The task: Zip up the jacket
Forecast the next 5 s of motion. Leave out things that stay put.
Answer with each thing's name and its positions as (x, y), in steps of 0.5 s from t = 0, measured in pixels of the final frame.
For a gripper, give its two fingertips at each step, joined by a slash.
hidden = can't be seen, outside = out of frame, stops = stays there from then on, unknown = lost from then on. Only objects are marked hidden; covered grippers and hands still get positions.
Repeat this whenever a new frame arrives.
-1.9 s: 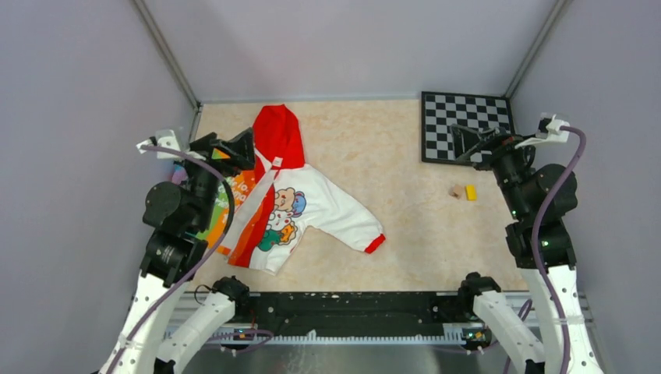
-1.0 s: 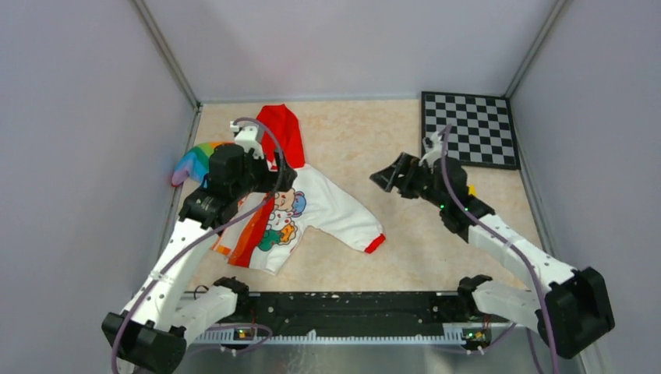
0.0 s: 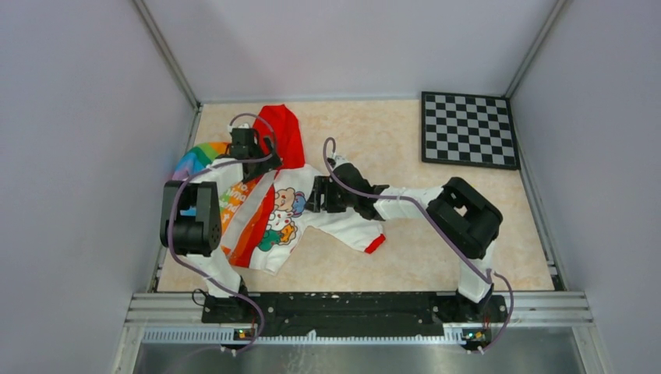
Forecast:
rainbow and white jacket with red hood: (276, 194) (278, 191) (292, 183) (302, 179) stops
robot's left gripper: (257, 175)/(279, 164) (265, 169)/(286, 158) (288, 161)/(309, 152) (294, 165)/(315, 158) (281, 180)/(304, 176) (294, 226)/(313, 226) (290, 218)/(308, 220) (300, 217)/(303, 218) (305, 209)/(305, 209) (299, 217)/(304, 218) (292, 215)/(301, 216)
robot's right gripper: (305, 208)/(320, 207) (323, 197)/(336, 200) (343, 180)/(356, 184) (362, 172)/(376, 175) (337, 182)/(350, 181) (308, 230)/(318, 230) (319, 238)/(329, 238) (320, 235)/(330, 235) (310, 225)/(317, 225) stops

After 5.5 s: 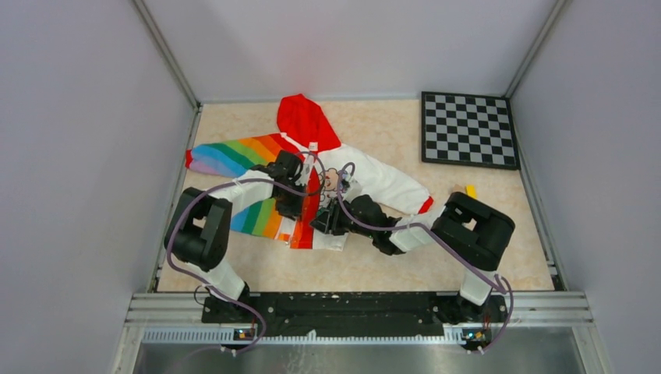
robot's left gripper: (297, 219)/(300, 219) (302, 214)/(302, 214) (306, 214)/(306, 214) (308, 213)/(308, 213) (290, 209)/(309, 205) (304, 231)/(315, 226) (308, 236)/(314, 232) (309, 237)/(311, 235) (310, 230)/(310, 230) (306, 208)/(306, 208) (304, 208)/(304, 208)
robot's right gripper: (310, 224)/(315, 224) (302, 230)/(308, 229) (300, 228)/(305, 228) (304, 225)/(304, 225) (310, 225)/(310, 225) (307, 232)/(307, 232) (308, 229)/(308, 229) (308, 229)/(308, 229) (308, 226)/(308, 226) (315, 220)/(321, 214) (301, 220)/(318, 209)

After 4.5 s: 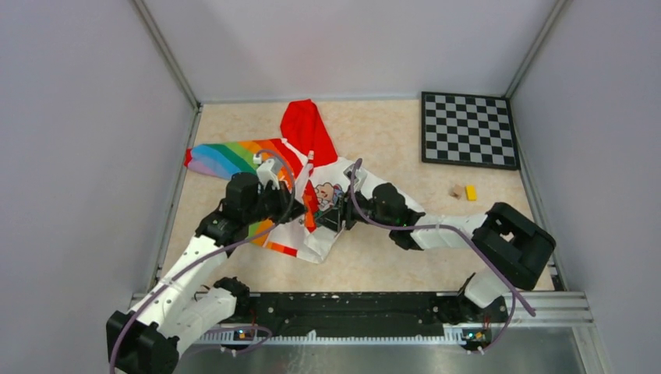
robot's left gripper: (306, 208)/(306, 208) (304, 208)/(304, 208) (303, 209)/(303, 209) (303, 205)/(303, 205) (302, 207)/(302, 207) (301, 208)/(301, 208) (300, 207)/(300, 207) (301, 205)/(301, 205) (301, 207)/(301, 207) (295, 208)/(304, 207) (255, 198)/(281, 192)
robot's right gripper: (315, 220)/(321, 214) (302, 220)/(318, 209) (301, 215)/(313, 210) (320, 231)/(329, 229) (307, 221)/(313, 214) (299, 219)/(305, 213) (297, 213)/(302, 209) (299, 211)/(301, 210) (298, 215)/(300, 212) (299, 215)/(299, 215) (307, 223)/(307, 223)

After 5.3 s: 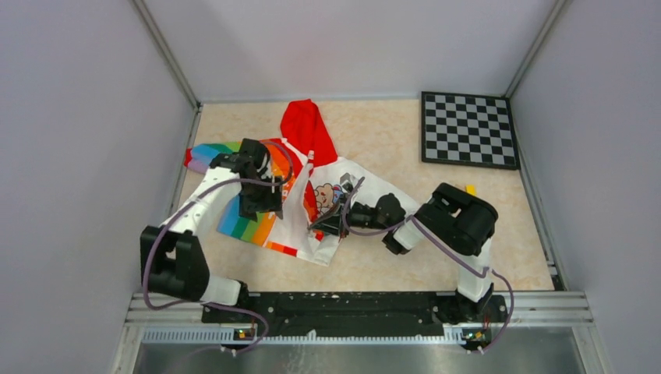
robot's left gripper: (259, 219)/(281, 217) (258, 227)/(277, 228) (259, 231)/(269, 231) (276, 238)/(287, 236) (280, 236)/(290, 236) (278, 241)/(287, 242) (282, 243)/(284, 243) (278, 240)/(286, 241) stops
robot's right gripper: (310, 226)/(310, 226) (313, 229)/(313, 229) (319, 220)/(319, 220) (328, 201)/(328, 201) stops

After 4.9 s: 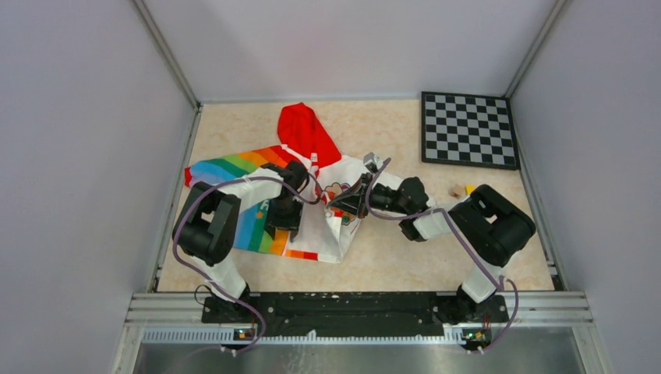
robot's left gripper: (275, 238)/(291, 240) (279, 238)/(284, 239) (272, 234)/(278, 235) (267, 232)/(277, 233) (271, 234)/(275, 234) (275, 227)/(275, 227) (281, 209)/(281, 209) (293, 193)/(293, 193) stops
robot's right gripper: (328, 203)/(328, 203) (328, 203)/(328, 203) (327, 205)/(327, 205) (327, 205)/(327, 205) (326, 206)/(326, 206) (325, 209)/(325, 209) (322, 211)/(322, 211) (316, 210)/(316, 210) (311, 210)/(311, 210) stops

